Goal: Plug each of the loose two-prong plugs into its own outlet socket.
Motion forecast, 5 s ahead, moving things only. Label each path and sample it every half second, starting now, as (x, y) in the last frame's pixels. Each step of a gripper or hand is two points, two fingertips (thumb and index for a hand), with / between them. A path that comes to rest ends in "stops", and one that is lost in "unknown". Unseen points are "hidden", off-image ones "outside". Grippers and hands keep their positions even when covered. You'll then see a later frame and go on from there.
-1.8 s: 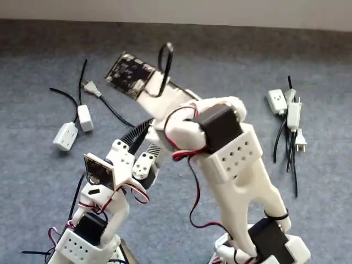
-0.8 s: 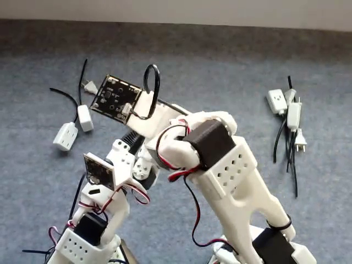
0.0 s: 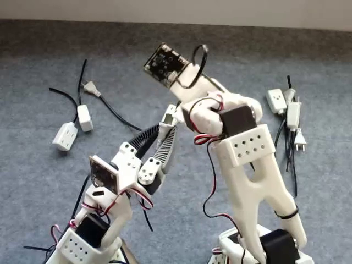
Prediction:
white two-prong plug: (166, 128) (168, 129) hidden hidden (163, 124) (145, 100) (138, 127) (131, 145) (123, 152) (133, 156) (133, 156)
left gripper: (161, 124)/(175, 128) (162, 127)/(177, 130) (161, 127)/(174, 131) (159, 127)/(172, 132) (149, 115)/(153, 118) (136, 113)/(144, 114) (129, 135)/(136, 137) (121, 150)/(128, 153) (113, 155)/(121, 158) (93, 147)/(125, 156) (88, 140)/(125, 147)
right gripper: (177, 106)/(191, 94) (183, 101)/(199, 89) (167, 114)/(182, 101) (151, 127)/(165, 114) (172, 113)/(186, 102) (179, 104)/(194, 92) (204, 88)/(221, 79) (219, 78)/(237, 71) stops

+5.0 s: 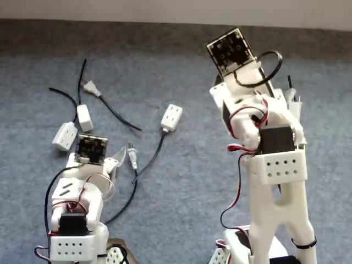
white two-prong plug: (133, 156) (133, 156) (133, 156) (133, 157) (133, 157) (133, 157) (133, 157) (133, 157) (132, 157) (132, 157) (137, 134)
left gripper: (88, 140)/(125, 147) (83, 132)/(116, 133) (77, 132)/(108, 133) (93, 141)/(122, 143) (107, 146)/(134, 148) (108, 150)/(135, 152) (112, 151)/(135, 153) (116, 152)/(136, 154) (122, 152)/(136, 154) (127, 153)/(136, 154) (132, 133)/(143, 133)

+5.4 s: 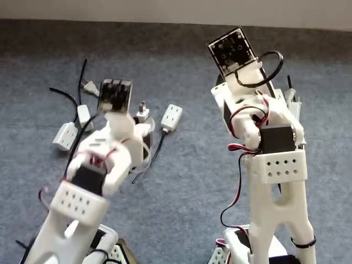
white two-prong plug: (143, 114) (143, 115) (162, 128) hidden hidden hidden hidden (151, 111) (154, 114) (157, 119) hidden
left gripper: (137, 118)/(150, 118) (138, 114)/(154, 114) (157, 126)/(171, 130) (157, 126)/(171, 130) (158, 126)/(171, 130) (158, 125)/(171, 129) (155, 121)/(167, 125) (145, 111)/(156, 112) (149, 113)/(159, 115) (155, 112)/(164, 114) (161, 99)/(171, 101)
right gripper: (219, 78)/(238, 70) (202, 80)/(221, 71) (170, 102)/(190, 95) (153, 122)/(170, 113) (152, 121)/(167, 112) (155, 115)/(168, 107) (162, 112)/(172, 105) (183, 107)/(191, 101) (204, 93)/(213, 88) (216, 79)/(226, 76) (219, 82)/(229, 78)

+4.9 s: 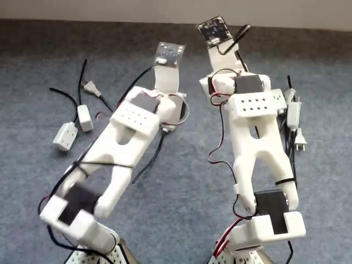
white outlet socket: (172, 118) (172, 118) (172, 118) (171, 118) (172, 118) (170, 121) (163, 130) (160, 134) (158, 136) stops
left gripper: (161, 98)/(171, 100) (162, 103)/(172, 103) (163, 109)/(172, 107) (164, 111)/(173, 109) (168, 110)/(176, 108) (166, 114)/(174, 112) (159, 120)/(169, 117) (155, 118)/(168, 114) (139, 113)/(155, 109) (105, 105)/(122, 99) (71, 96)/(89, 89)
right gripper: (217, 82)/(227, 79) (228, 80)/(238, 77) (232, 79)/(242, 76) (233, 78)/(243, 75) (233, 77)/(243, 74) (234, 77)/(244, 74) (238, 77)/(248, 74) (240, 76)/(251, 73) (233, 81)/(245, 79) (211, 94)/(226, 94) (188, 108)/(206, 109)

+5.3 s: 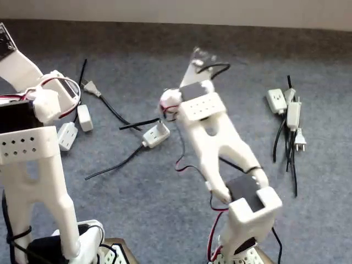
white two-prong plug: (161, 127) hidden (138, 127) hidden hidden hidden hidden (202, 52) (210, 46) (215, 46) (212, 54)
white outlet socket: (156, 135) (145, 140) (142, 141) (142, 141) (138, 136) (132, 128) (146, 120) (189, 89) (217, 62) (224, 56) (224, 59)
white two-prong plug: (91, 88) (91, 88) (92, 88) (92, 87) (90, 85) (86, 81) stops
left gripper: (51, 91)/(69, 82) (49, 92)/(68, 84) (57, 92)/(76, 85) (61, 92)/(80, 85) (62, 92)/(81, 84) (62, 92)/(81, 84) (63, 93)/(82, 85) (66, 94)/(84, 87) (73, 96)/(91, 89) (82, 99)/(100, 91) (93, 103)/(110, 96)
right gripper: (175, 116)/(195, 118) (151, 130)/(170, 137) (157, 127)/(175, 134) (143, 129)/(162, 137) (134, 127)/(151, 136) (132, 121)/(146, 130) (145, 113)/(157, 120) (187, 78)/(200, 84) (216, 51)/(229, 55) (224, 40)/(247, 40) (255, 43)/(293, 43)
human hand: outside outside outside outside outside outside outside outside outside (271, 255)/(268, 253) (304, 260)/(311, 245)

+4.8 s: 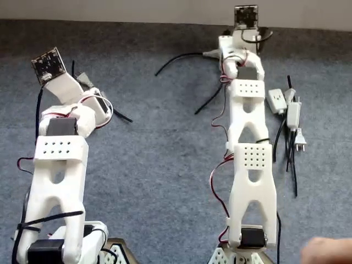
white outlet socket: (277, 101) (277, 101) (277, 101) (277, 101) (281, 63) (270, 32) (194, 42) hidden hidden (146, 98) (163, 117)
white two-prong plug: (290, 96) hidden hidden hidden hidden (265, 14) (188, 25) (143, 56) (133, 74) (135, 85) (153, 105)
white two-prong plug: (300, 140) (300, 140) (300, 140) hidden hidden (289, 136) stops
left gripper: (88, 102)/(105, 95) (101, 106)/(117, 99) (101, 103)/(117, 96) (101, 103)/(117, 96) (101, 103)/(117, 96) (100, 102)/(116, 95) (90, 100)/(106, 93) (82, 100)/(97, 92) stops
right gripper: (226, 32)/(263, 29) (298, 58)/(337, 63) (290, 89)/(325, 94) (274, 104)/(306, 108) (276, 70)/(302, 75) (261, 41)/(283, 47) (186, 51)/(208, 55) (142, 78)/(164, 79) (134, 97)/(156, 96) (140, 109)/(163, 108) (157, 126)/(178, 126)

